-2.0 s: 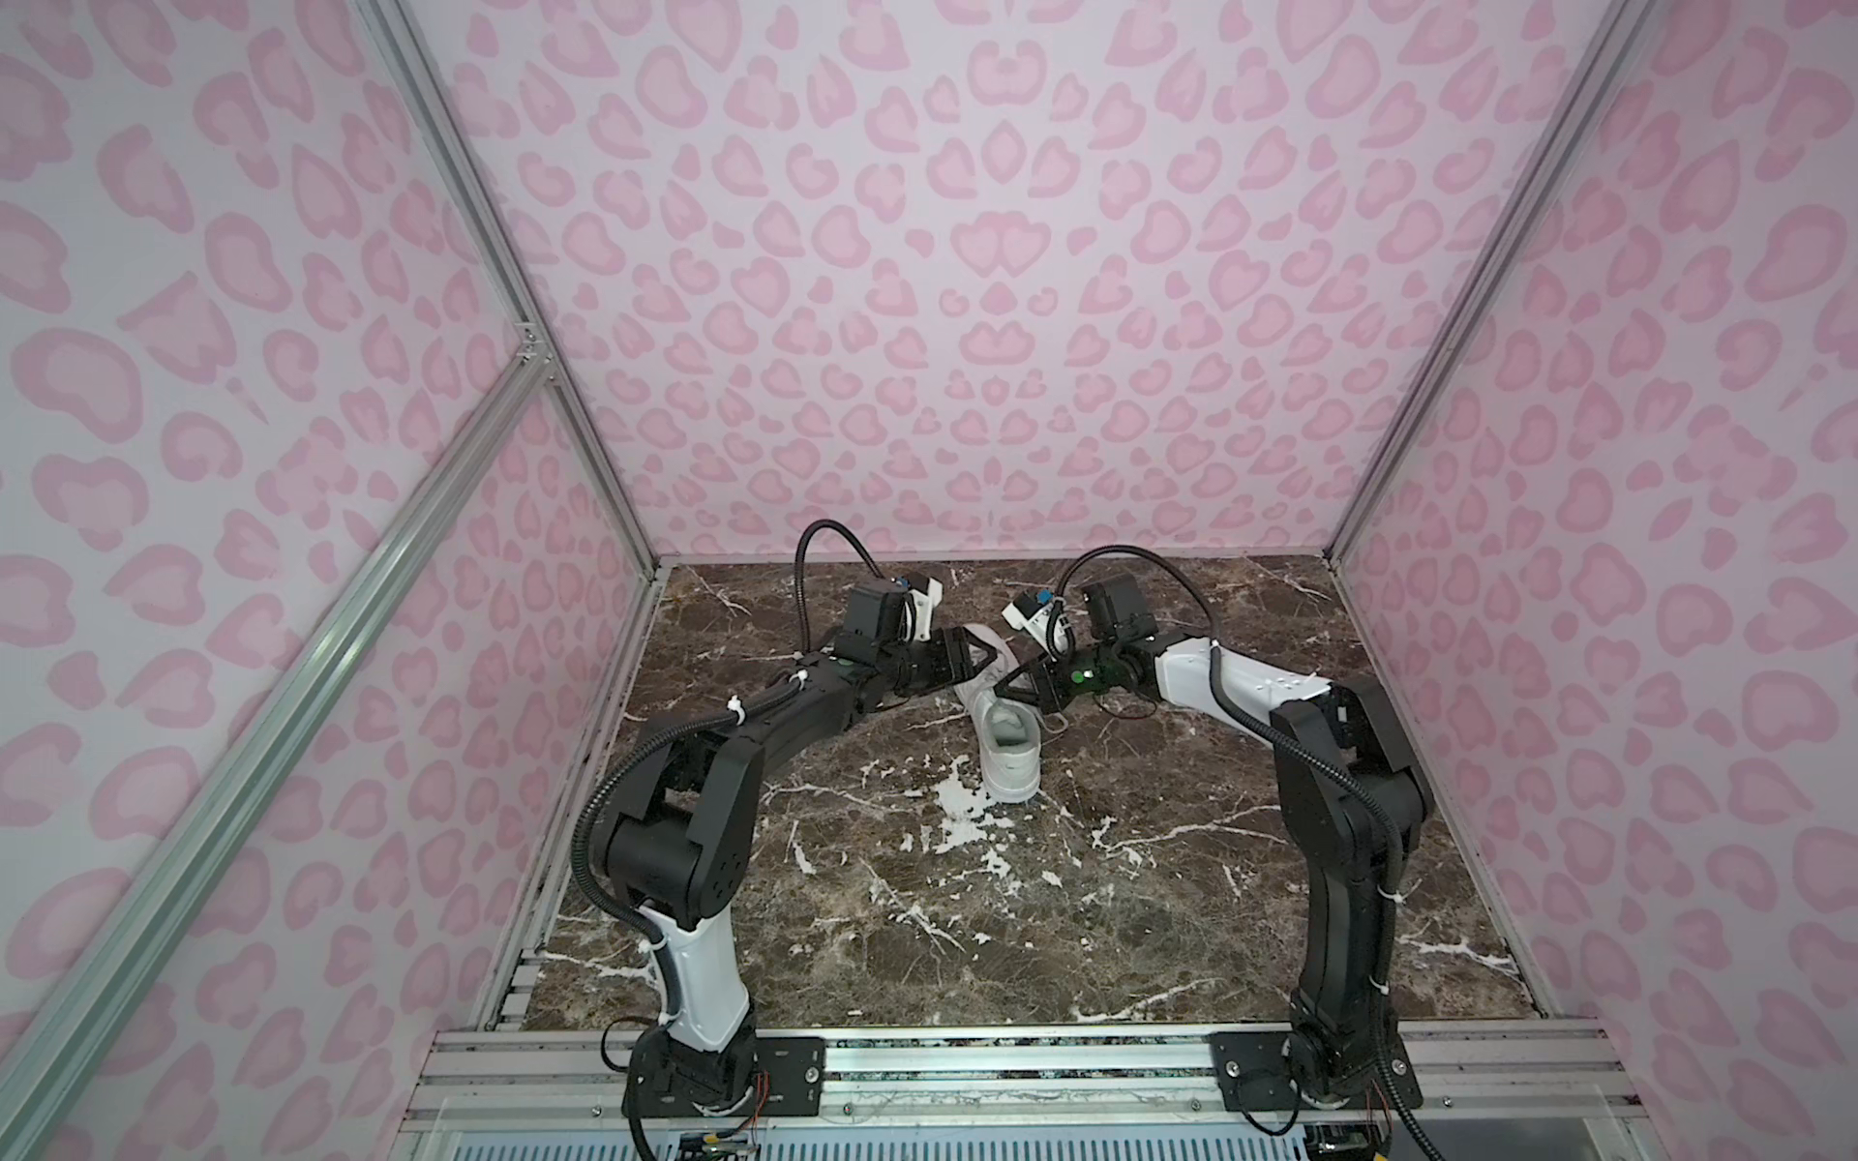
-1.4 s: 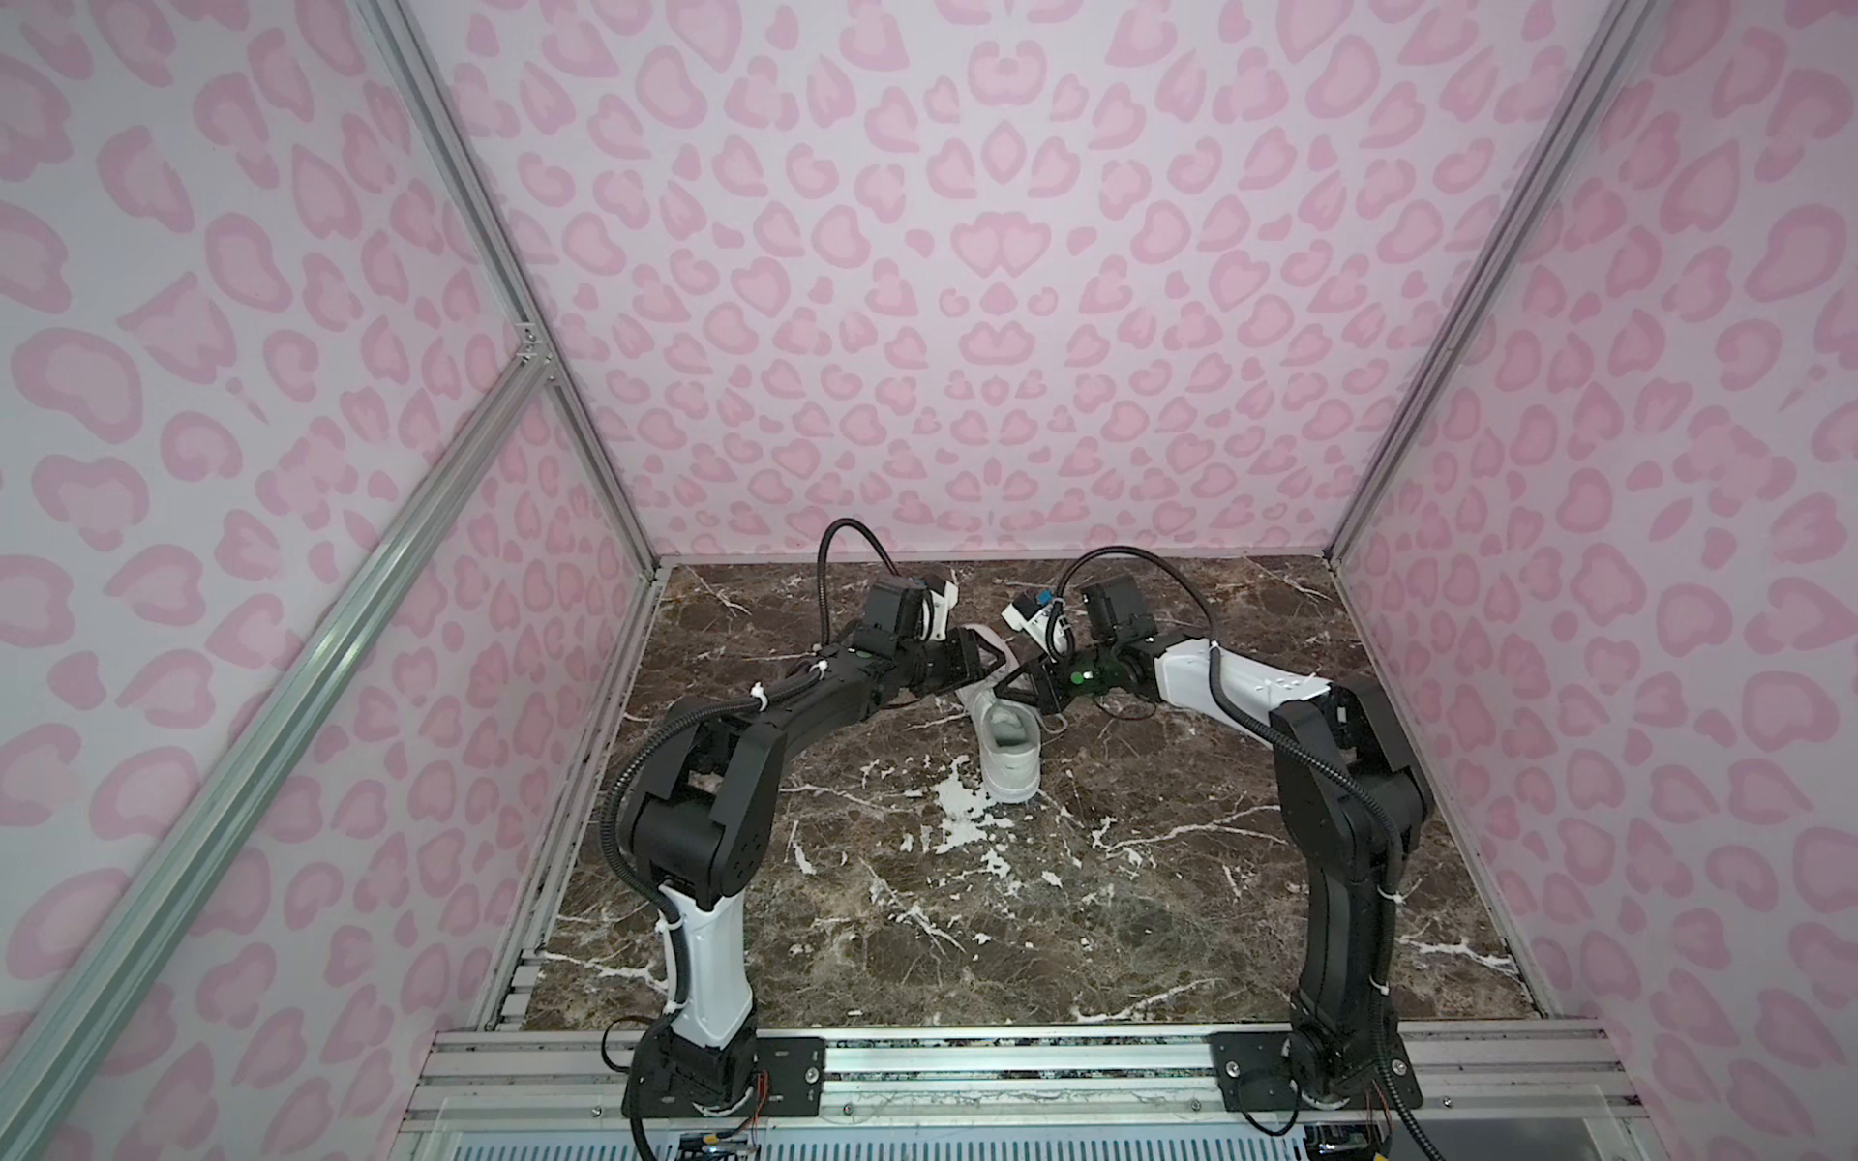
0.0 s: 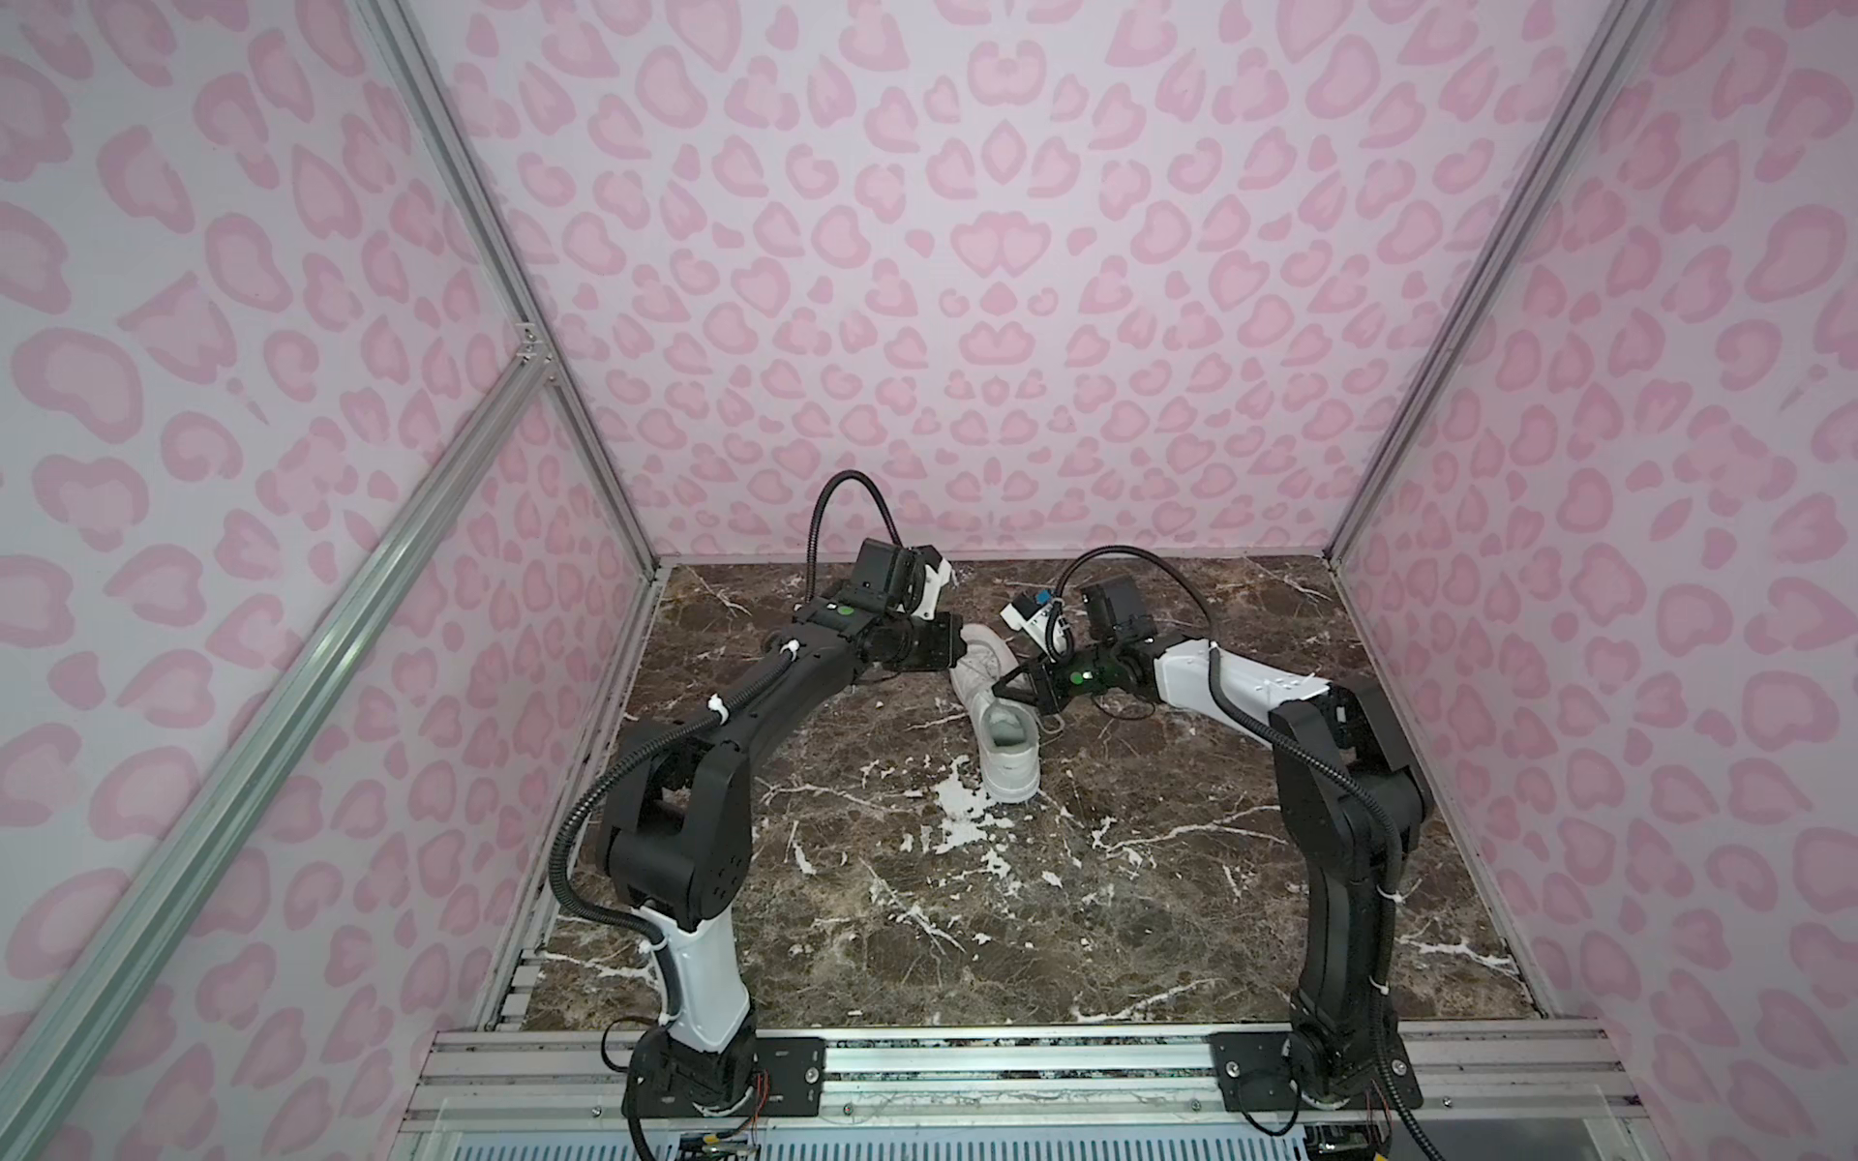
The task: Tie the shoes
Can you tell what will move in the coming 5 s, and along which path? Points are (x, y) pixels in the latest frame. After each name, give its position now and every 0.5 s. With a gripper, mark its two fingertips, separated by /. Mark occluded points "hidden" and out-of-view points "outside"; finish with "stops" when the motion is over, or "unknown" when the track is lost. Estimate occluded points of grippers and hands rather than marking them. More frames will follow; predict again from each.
robot's left gripper: (962, 643)/(962, 643) (951, 644)/(951, 644) (944, 637)/(944, 637) (950, 630)/(950, 630) (936, 654)/(936, 654) (938, 626)/(952, 635) (905, 647)/(936, 658) (948, 698)/(970, 707) stops

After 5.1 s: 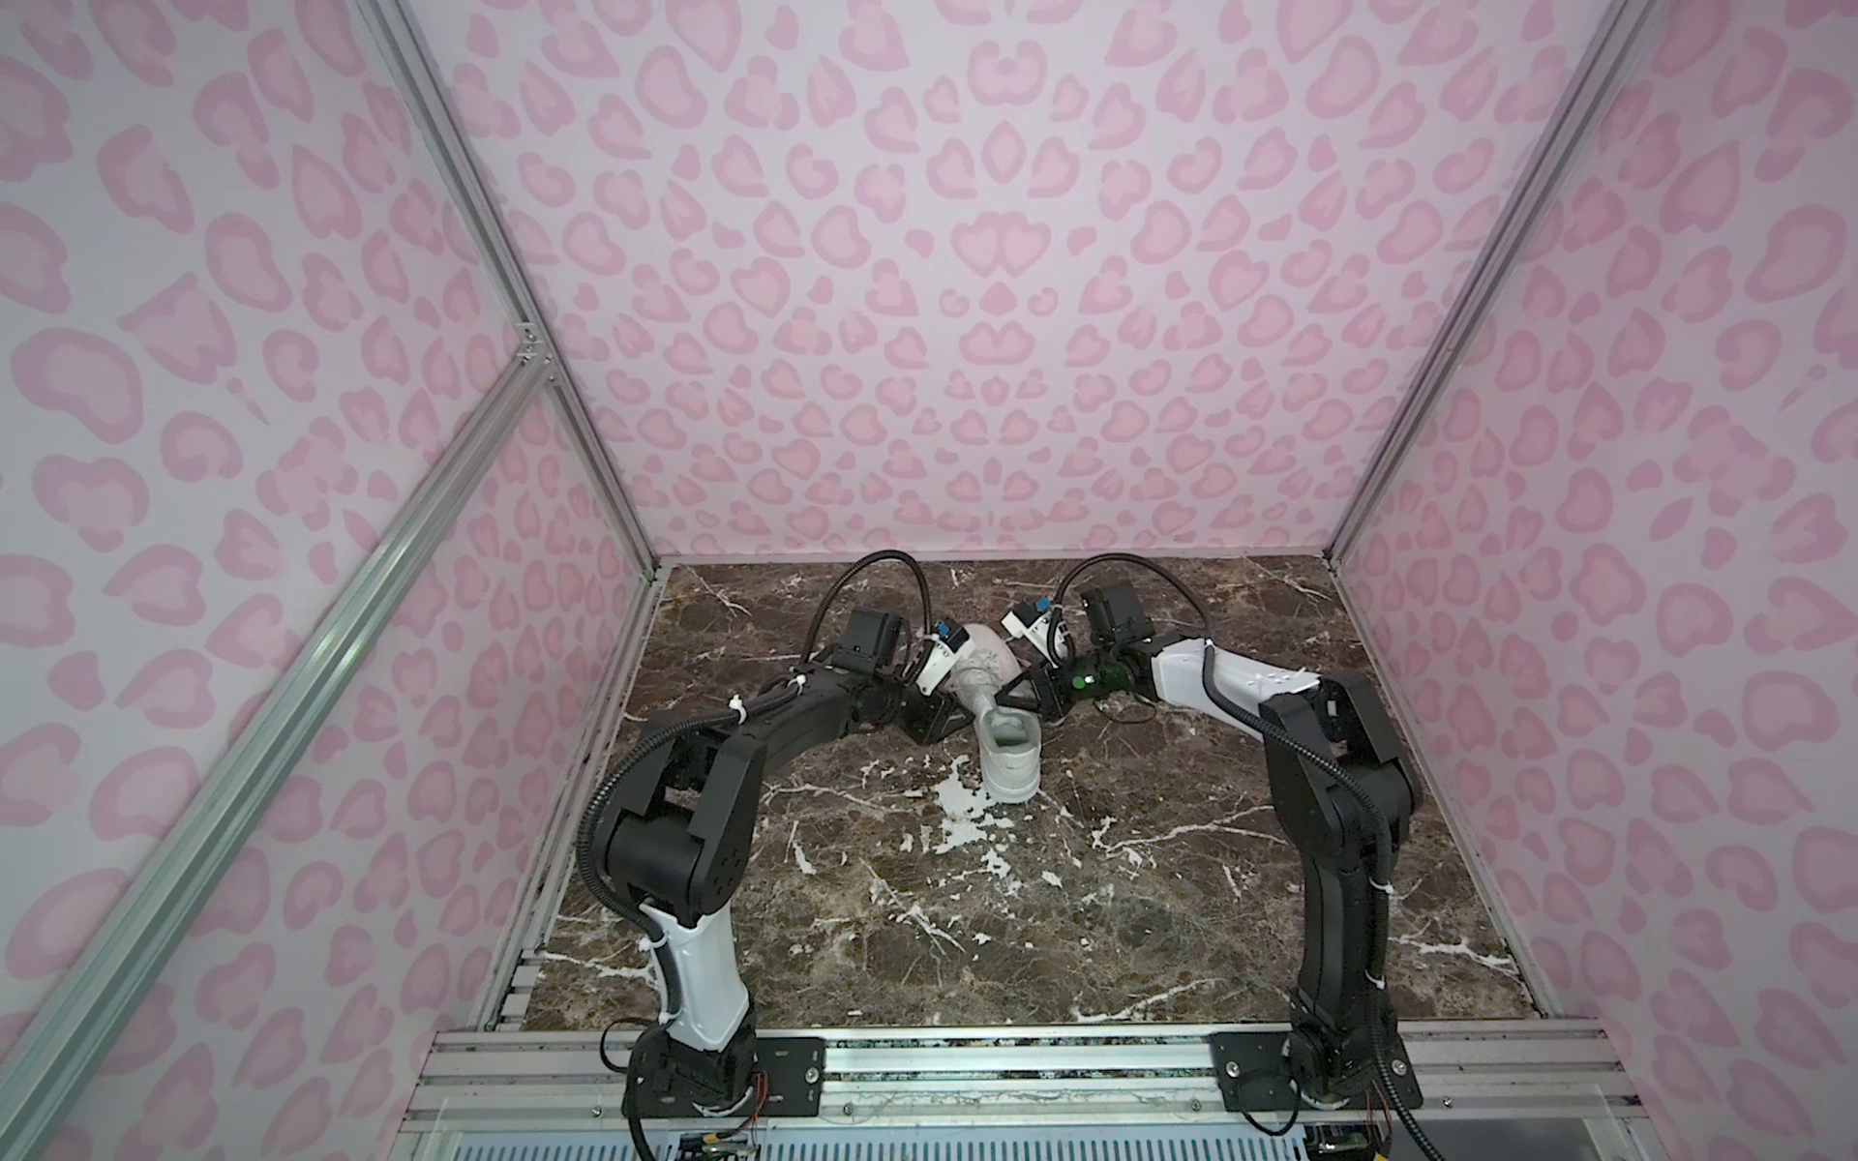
robot's left gripper: (959, 706)/(973, 718) (968, 711)/(975, 717) (971, 708)/(971, 708) (955, 699)/(955, 699) (938, 698)/(938, 698) (932, 690)/(932, 690) (930, 686)/(930, 686) (909, 678)/(909, 678) (920, 738)/(920, 738) (912, 743)/(939, 752) (892, 673)/(930, 680)

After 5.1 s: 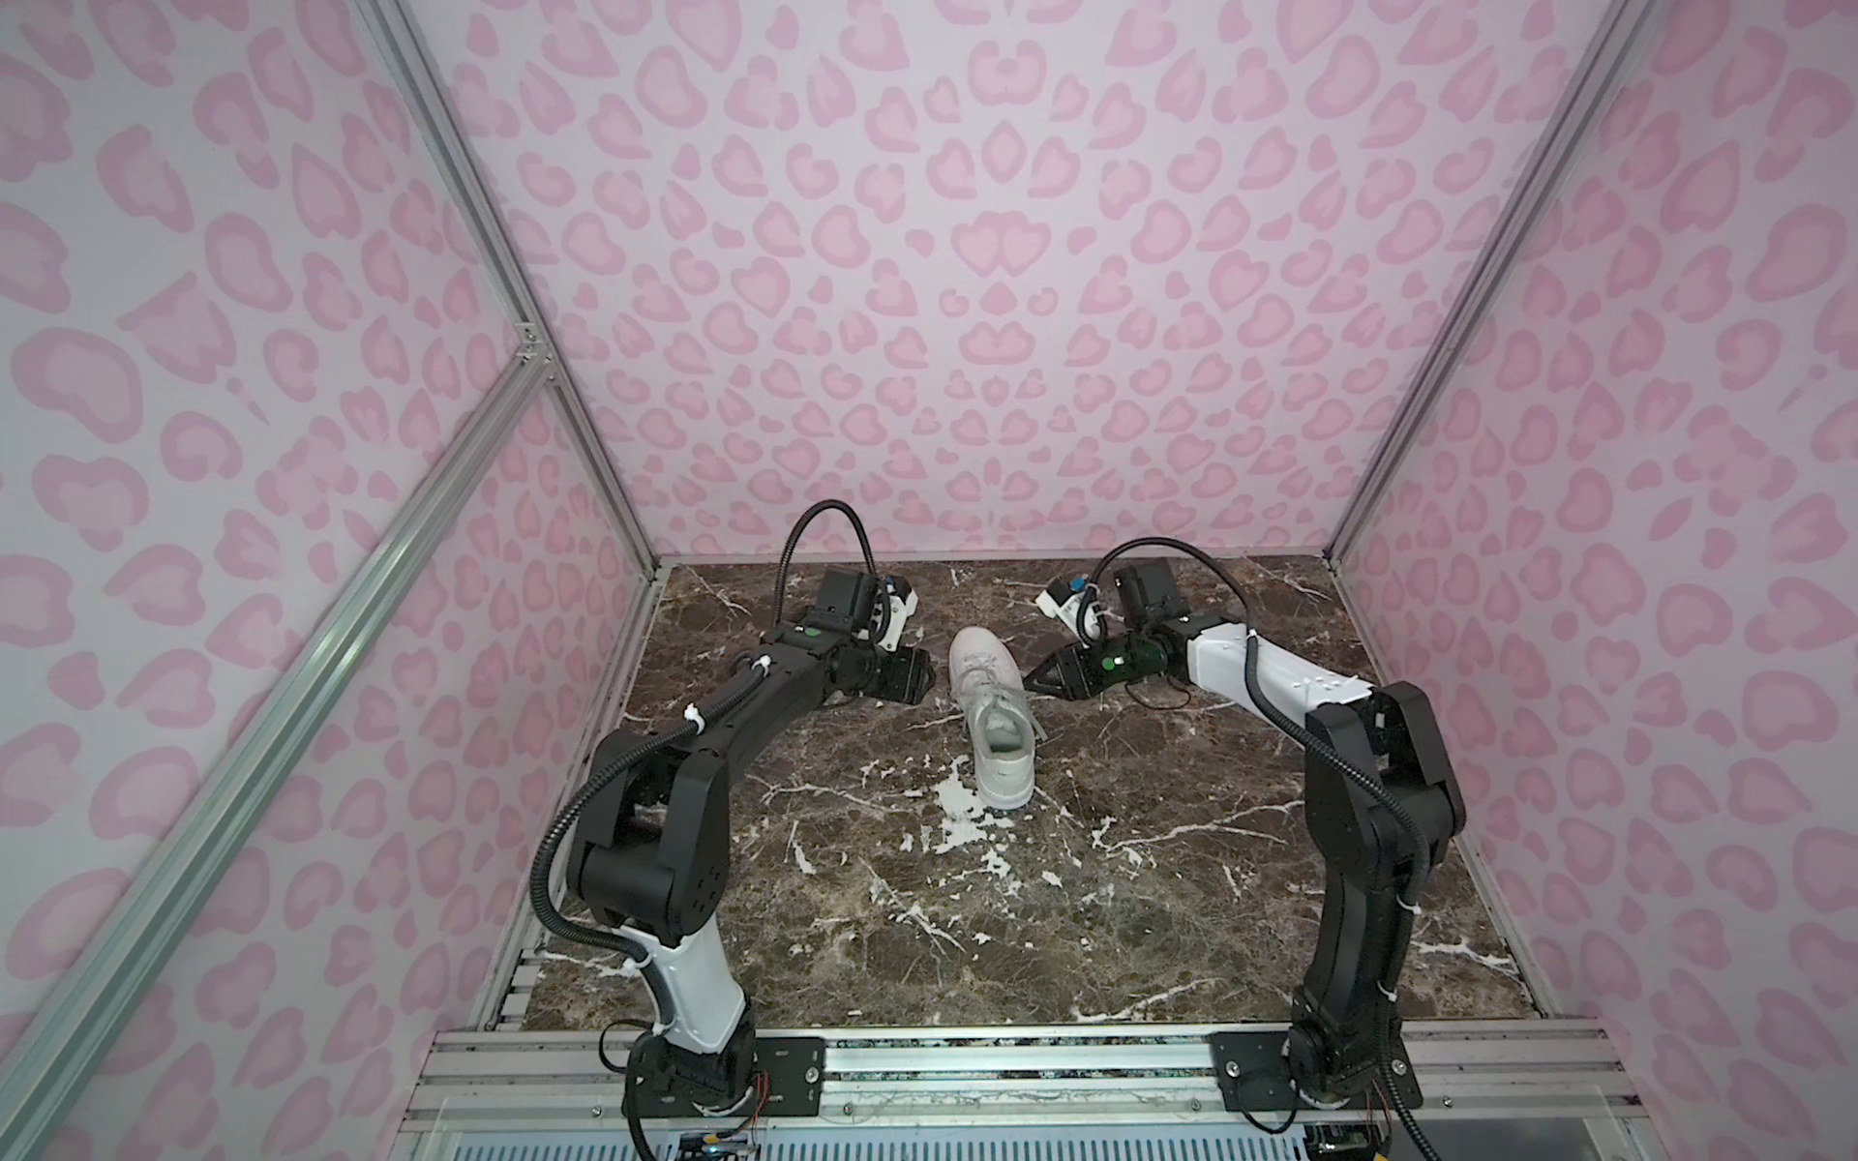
robot's left gripper: (897, 670)/(934, 677) (920, 675)/(955, 678) (953, 686)/(963, 685) (931, 664)/(931, 664) (914, 677)/(914, 677) (911, 685)/(916, 684) (945, 654)/(969, 663) (943, 676)/(965, 689) (949, 689)/(968, 699) stops

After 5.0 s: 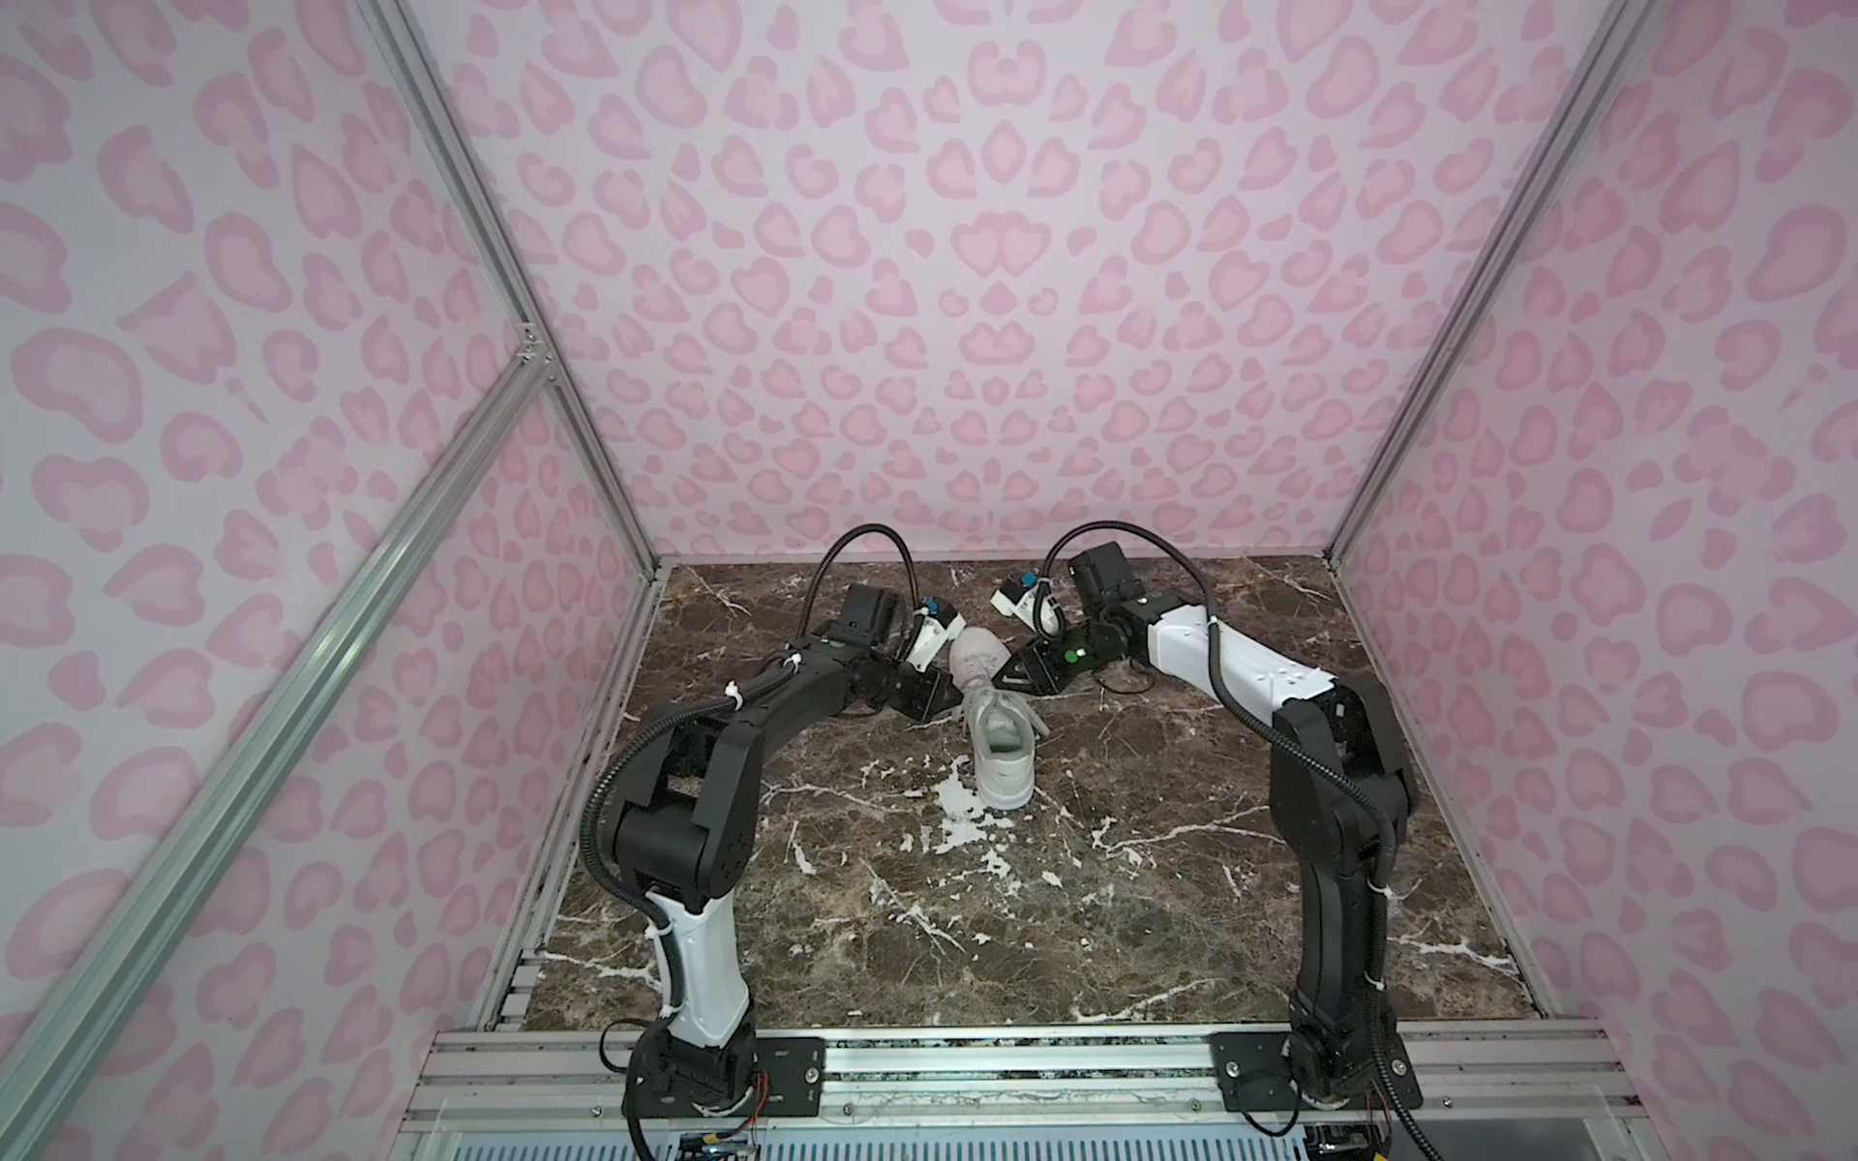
robot's left gripper: (961, 696)/(961, 696) (955, 688)/(955, 688) (942, 686)/(942, 686) (926, 695)/(926, 695) (929, 698)/(956, 710) (926, 661)/(955, 673) (964, 632)/(987, 657) (954, 644)/(967, 674) (973, 646)/(979, 672) (974, 661)/(977, 682) (981, 675)/(981, 677)
robot's right gripper: (995, 682)/(1005, 674) (994, 691)/(1002, 684) (994, 692)/(1002, 686) (996, 691)/(1004, 685) (995, 690)/(1005, 683) (1019, 678)/(1031, 672) (1049, 686)/(1060, 682) (1060, 695)/(1070, 691) stops

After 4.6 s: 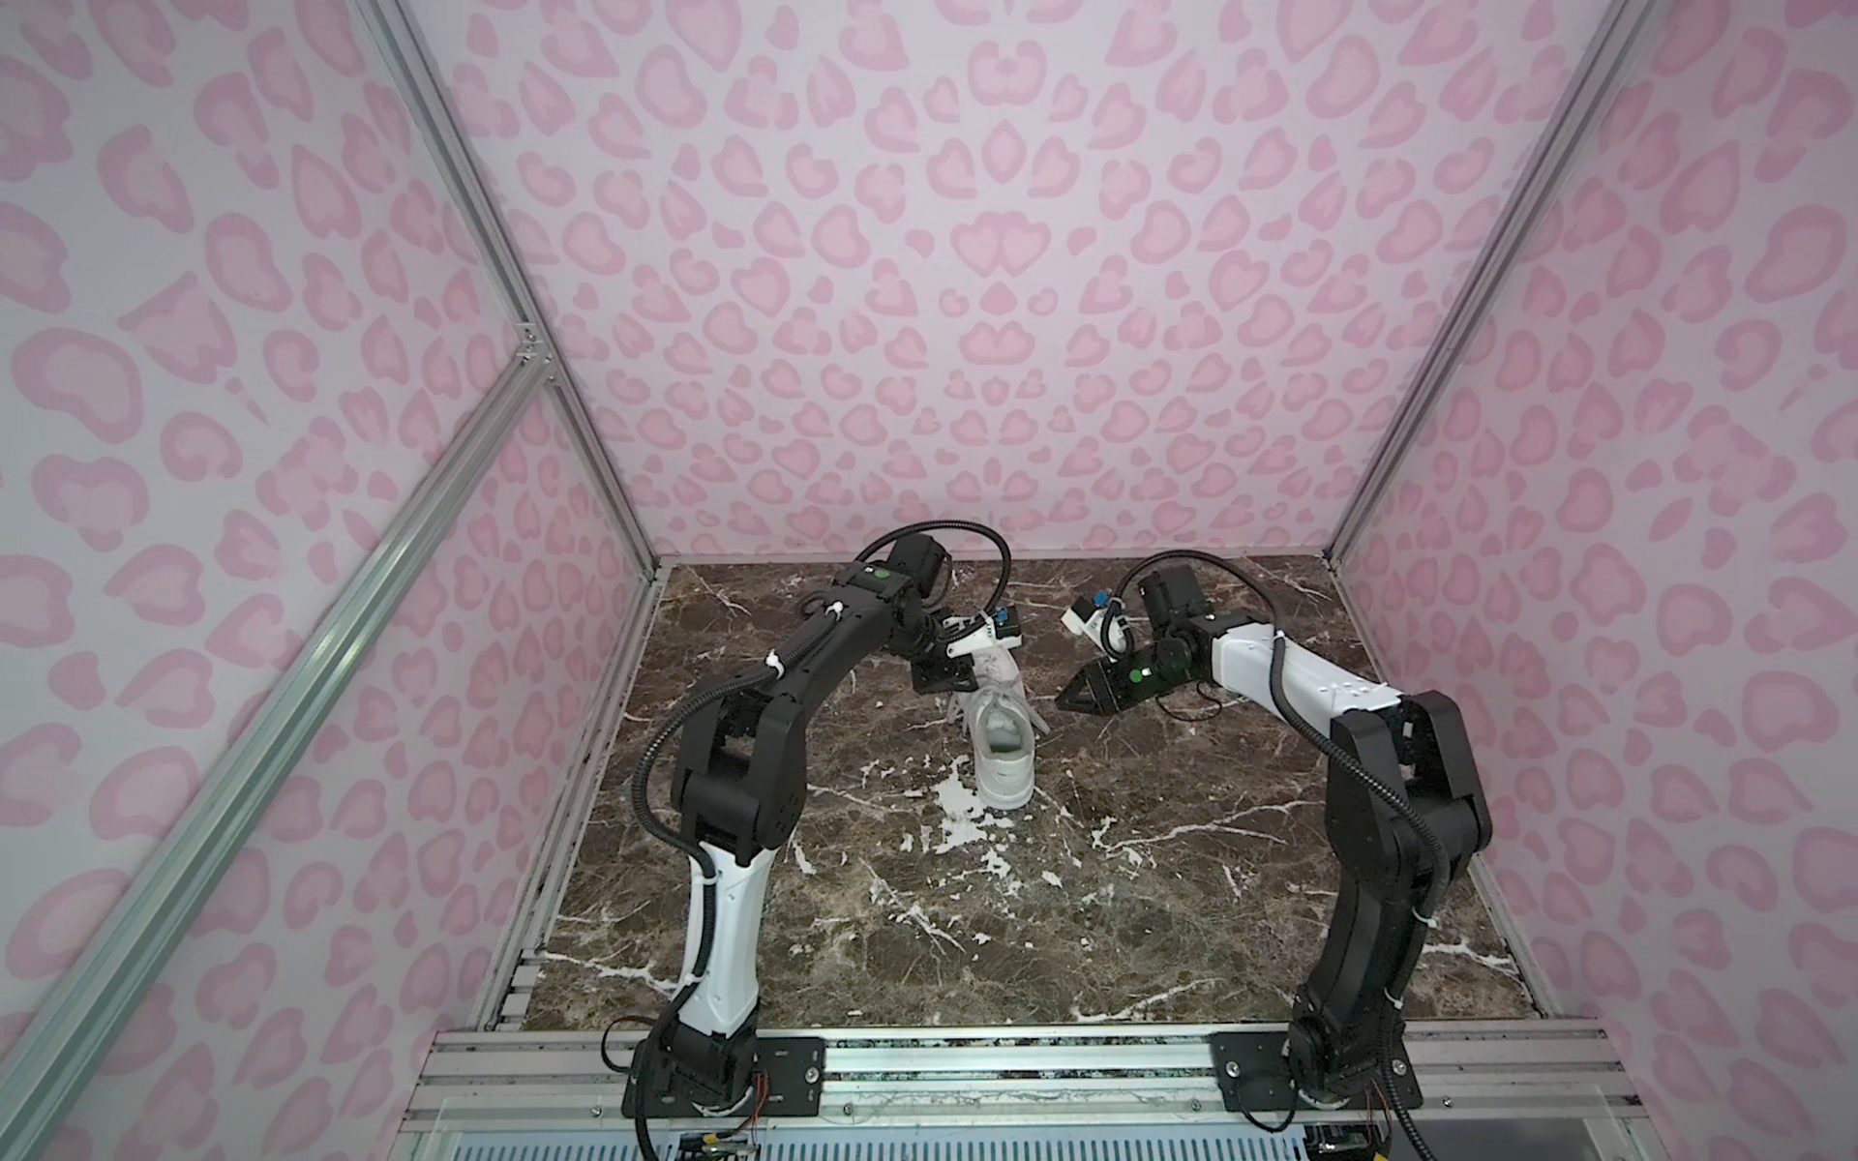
robot's right gripper: (1059, 703)/(1069, 700) (1060, 708)/(1070, 704) (1040, 699)/(1051, 693) (1029, 704)/(1039, 700) (1012, 726)/(1021, 721) (1013, 728)/(1015, 726) (1018, 725)/(1018, 725) (1032, 737)/(1032, 737) (1043, 736)/(1043, 736) (1019, 721)/(1026, 716) (1017, 704)/(1028, 699)

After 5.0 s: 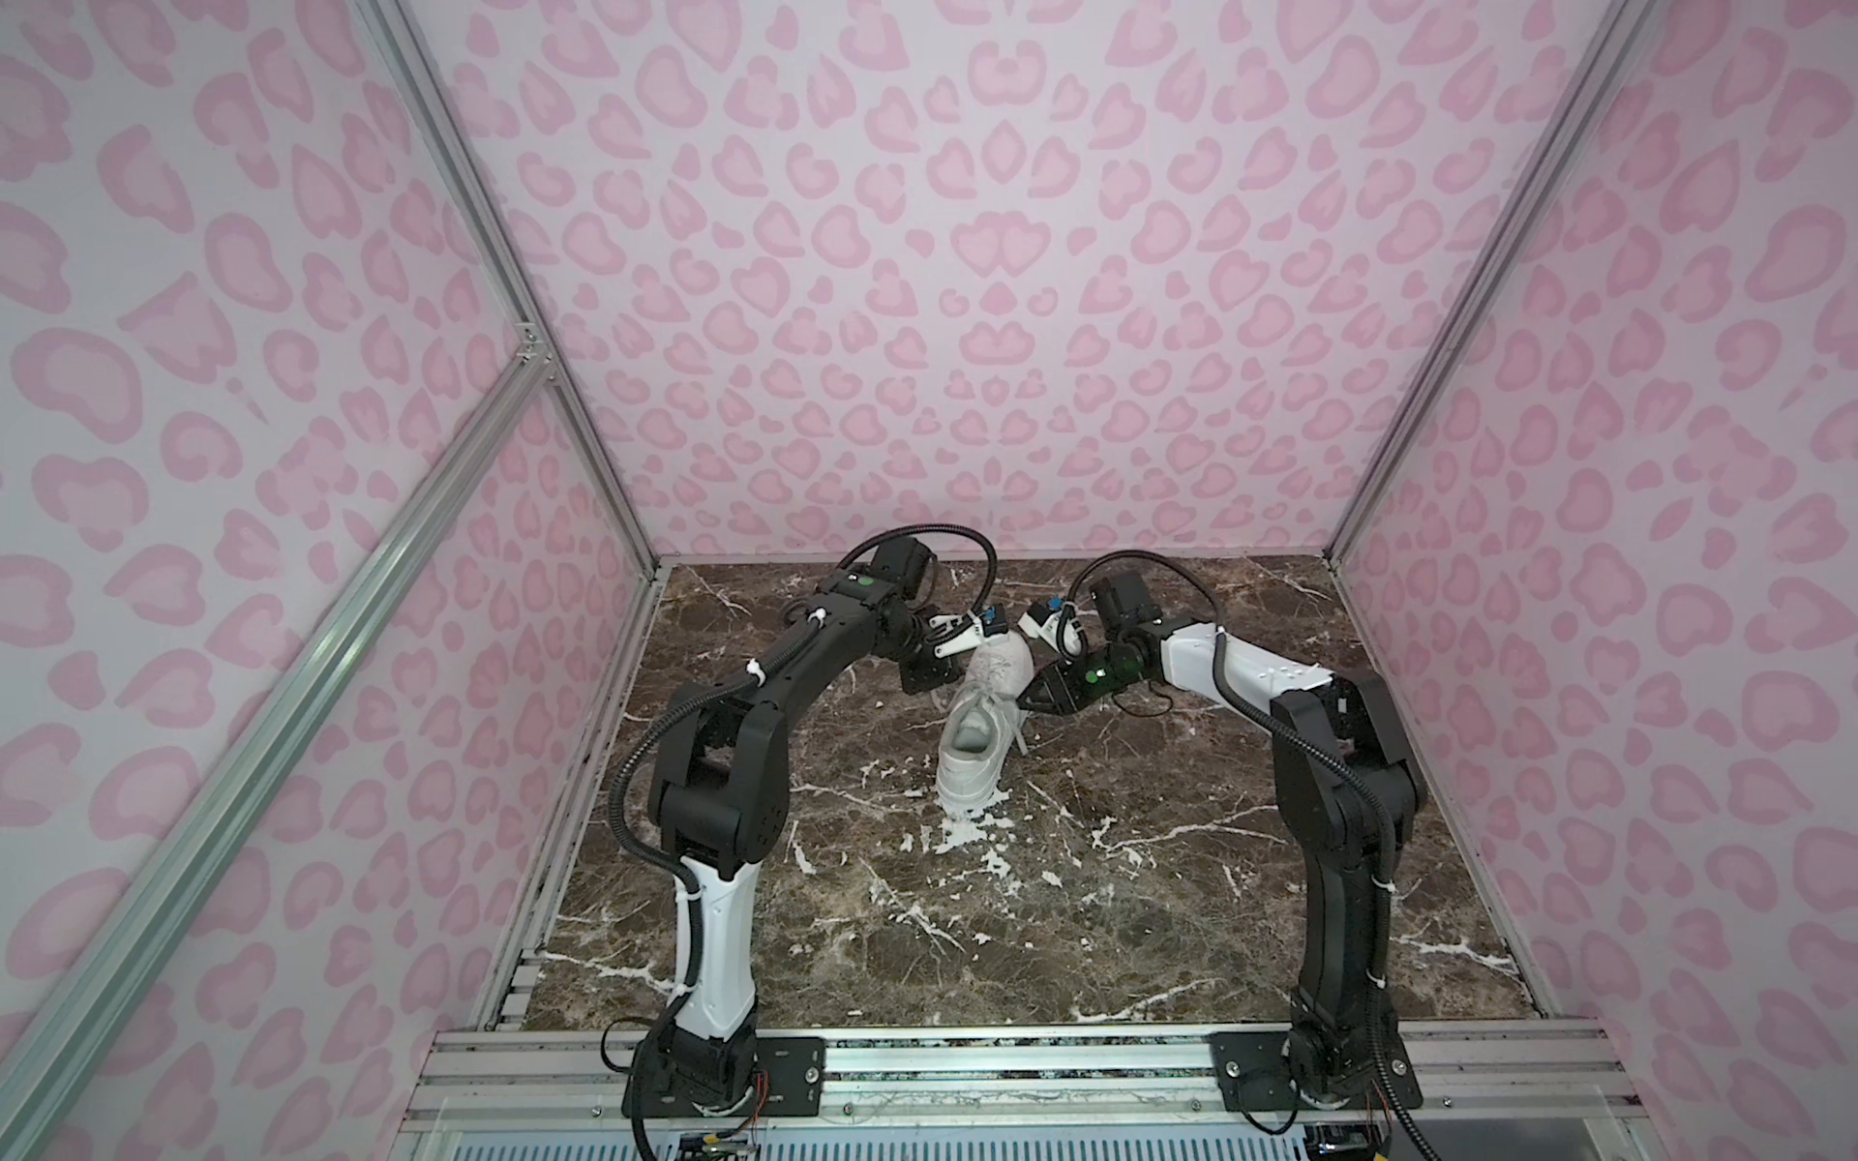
robot's left gripper: (963, 669)/(963, 669) (963, 671)/(963, 671) (963, 673)/(963, 673) (961, 673)/(961, 673) (956, 666)/(956, 666) (952, 666)/(952, 666) (954, 664)/(955, 668) (934, 651)/(957, 700) (903, 695)/(943, 741) (922, 712)/(963, 757) (824, 656)/(883, 679)
robot's right gripper: (1018, 704)/(1028, 698) (1018, 707)/(1026, 702) (1015, 723)/(1023, 717) (1007, 713)/(1009, 712) (1021, 720)/(1022, 720) (1032, 727)/(1032, 727) (1036, 731)/(1040, 729) (1055, 718)/(1067, 712) (1071, 712)/(1085, 705) (1075, 710)/(1089, 704) (1106, 686)/(1157, 674)

